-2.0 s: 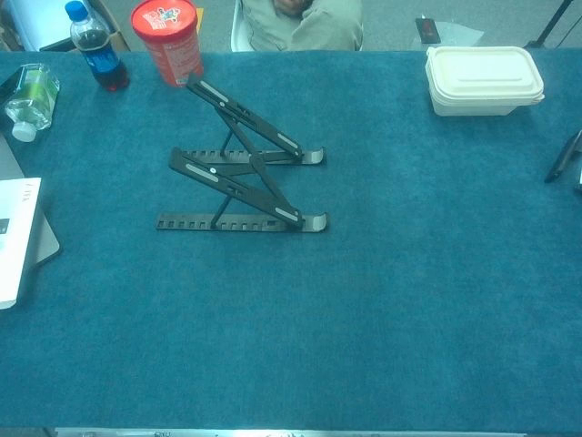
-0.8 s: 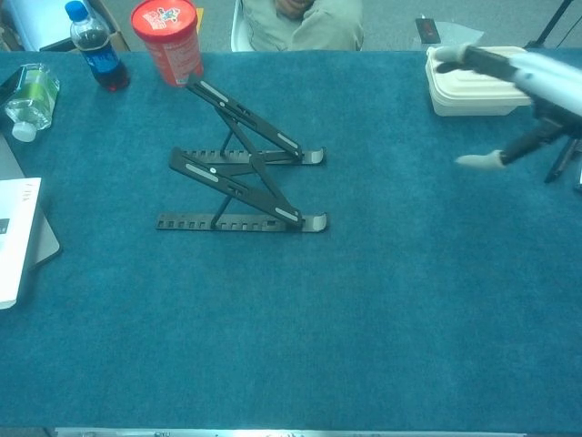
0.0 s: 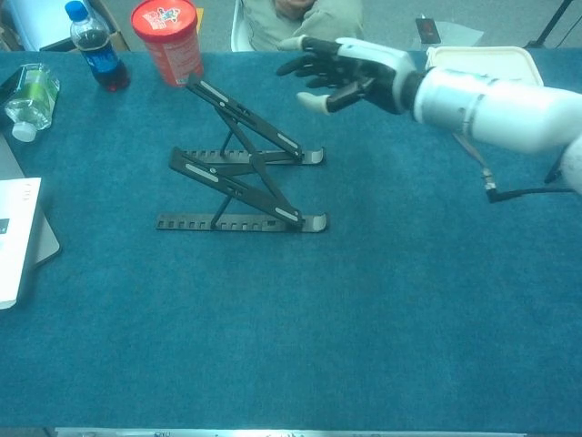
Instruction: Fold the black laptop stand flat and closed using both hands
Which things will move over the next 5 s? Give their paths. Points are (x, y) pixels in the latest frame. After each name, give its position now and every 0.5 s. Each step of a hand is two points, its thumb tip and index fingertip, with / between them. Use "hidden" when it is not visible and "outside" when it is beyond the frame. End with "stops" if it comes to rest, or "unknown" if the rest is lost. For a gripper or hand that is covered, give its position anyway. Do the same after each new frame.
black laptop stand: (245, 170) (245, 170) (245, 171) (249, 174) (262, 178) (277, 183) (292, 188) (306, 191) (315, 194) (320, 195) (323, 196)
left robot hand: outside outside outside outside outside (42, 222)/(86, 132) (75, 257)/(130, 169) (107, 293)/(177, 206) (150, 281)/(223, 201) (203, 262)/(274, 193) (237, 251)/(300, 189)
right robot hand: (298, 96)/(279, 46) (251, 90)/(235, 46) (222, 98)/(211, 59) (227, 102)/(212, 63) (256, 92)/(236, 51) (287, 85)/(262, 42) (319, 83)/(288, 36) (353, 88)/(319, 37) (371, 95)/(335, 41) (382, 99)/(344, 43) (392, 100)/(353, 43)

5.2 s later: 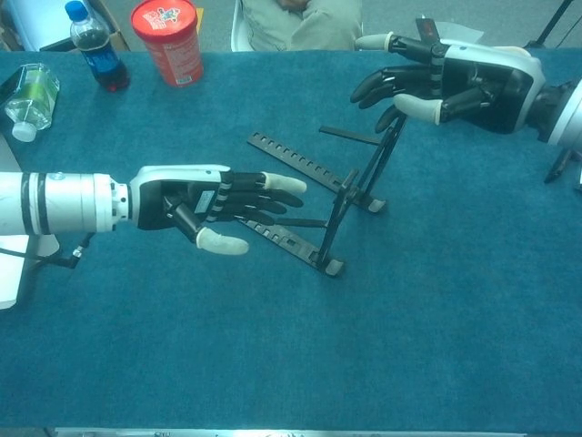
left robot hand: (246, 248)/(305, 188) (268, 252)/(325, 193) (274, 256)/(332, 197) (280, 250)/(340, 193) (282, 263)/(346, 207) (281, 267)/(344, 212) (277, 270)/(337, 214) (273, 271)/(333, 215) (269, 274)/(328, 218) (268, 276)/(326, 219) (267, 277)/(325, 221)
right robot hand: (396, 99)/(356, 43) (399, 99)/(361, 43) (402, 98)/(364, 42) (406, 96)/(368, 39) (408, 95)/(372, 39) (410, 99)/(373, 48) (402, 105)/(362, 65) (395, 103)/(354, 72) (416, 80)/(359, 77) (444, 55)/(364, 84) (449, 58)/(369, 91)

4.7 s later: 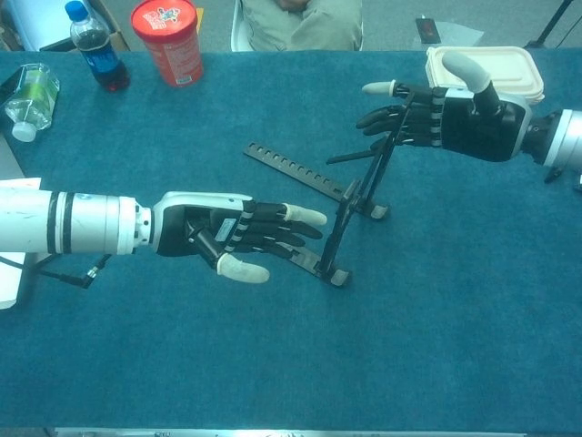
black laptop stand: (326, 202) (326, 203) (326, 203) (326, 203) (326, 203) (328, 205) (332, 208) (334, 209) stops
left robot hand: (267, 277)/(325, 220) (267, 278)/(325, 222) (266, 281)/(323, 225) (265, 283)/(321, 227) (262, 287)/(319, 231) (258, 287)/(315, 231) (258, 285)/(315, 229) (259, 283)/(315, 228) (256, 280)/(312, 226) (228, 242)/(285, 181) (200, 205)/(254, 140)
right robot hand: (445, 56)/(364, 88) (451, 59)/(373, 93) (433, 64)/(360, 95) (429, 72)/(356, 102) (419, 68)/(347, 98) (411, 73)/(340, 105) (426, 86)/(354, 119) (437, 81)/(361, 115) (447, 80)/(369, 111) (504, 31)/(393, 71) (556, 1)/(429, 32)

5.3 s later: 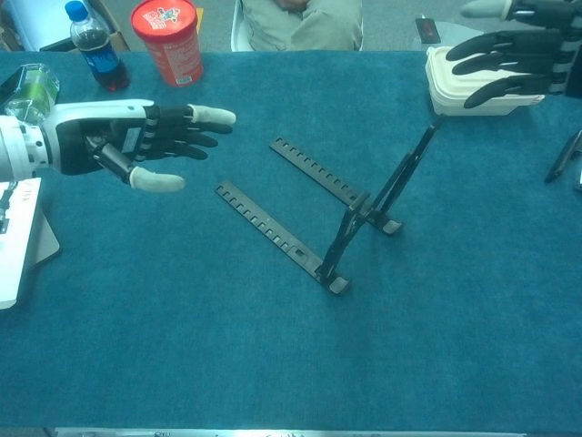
black laptop stand: (337, 208) (335, 207) (323, 199) (309, 203) (305, 208) stops
left robot hand: (183, 184)/(234, 118) (170, 165)/(220, 98) (149, 140)/(199, 71) (136, 134)/(188, 61) (129, 151)/(180, 74) (114, 179)/(172, 107) (120, 198)/(183, 138) (142, 210)/(208, 160) (161, 217)/(217, 157) (141, 194)/(184, 127) (119, 193)/(163, 123)
right robot hand: (580, 0)/(462, 10) (571, 29)/(441, 50) (503, 55)/(396, 87) (482, 36)/(383, 74) (479, 77)/(396, 62) (449, 159)/(385, 84) (423, 190)/(359, 110) (403, 196)/(331, 132) (404, 186)/(332, 129) (400, 192)/(329, 142) (386, 206)/(313, 161)

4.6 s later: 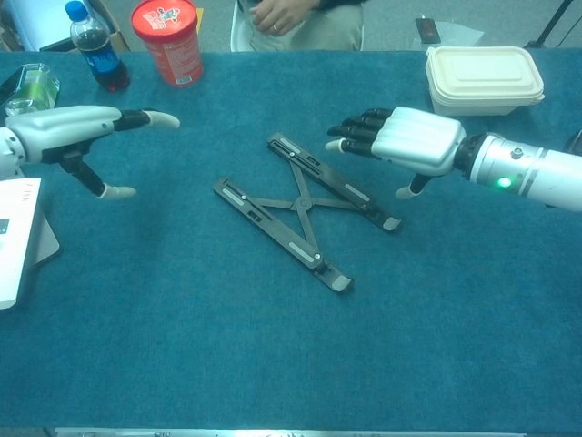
black laptop stand: (305, 208) (304, 209) (276, 213) (256, 217) (251, 218) stops
left robot hand: (135, 192)/(178, 124) (115, 193)/(159, 123) (95, 190)/(140, 118) (78, 186)/(126, 113) (96, 188)/(150, 123) (146, 201)/(203, 148) (166, 210)/(222, 161) (177, 215)/(229, 164) (185, 222)/(236, 170) (191, 223)/(239, 171) (195, 225)/(244, 172)
right robot hand: (397, 195)/(326, 147) (383, 208)/(310, 165) (350, 227)/(275, 182) (329, 234)/(252, 184) (331, 216)/(255, 156) (334, 211)/(253, 157) (326, 230)/(240, 191) (326, 231)/(241, 198) (324, 232)/(240, 202) (321, 234)/(238, 204) (314, 235)/(229, 206)

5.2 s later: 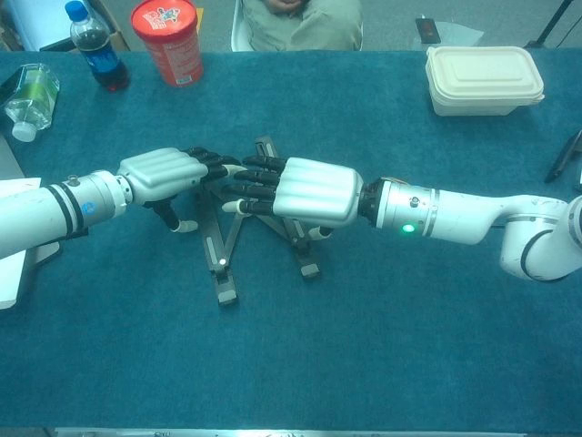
black laptop stand: (249, 218) (247, 218) (245, 220) (244, 218) (242, 200) (244, 218) stops
left robot hand: (196, 226)/(246, 172) (201, 227)/(250, 172) (204, 228)/(253, 172) (203, 225)/(251, 169) (201, 206)/(249, 146) (170, 183)/(221, 117) (102, 108)/(135, 21) (53, 92)/(76, 3) (33, 88)/(53, 0) (28, 89)/(48, 0) (26, 91)/(46, 0)
right robot hand: (310, 235)/(224, 207) (301, 235)/(214, 206) (293, 233)/(205, 205) (290, 232)/(201, 202) (287, 221)/(195, 184) (299, 219)/(209, 165) (312, 219)/(223, 169) (289, 225)/(197, 197) (290, 228)/(198, 216) (290, 229)/(200, 223) (288, 232)/(198, 227)

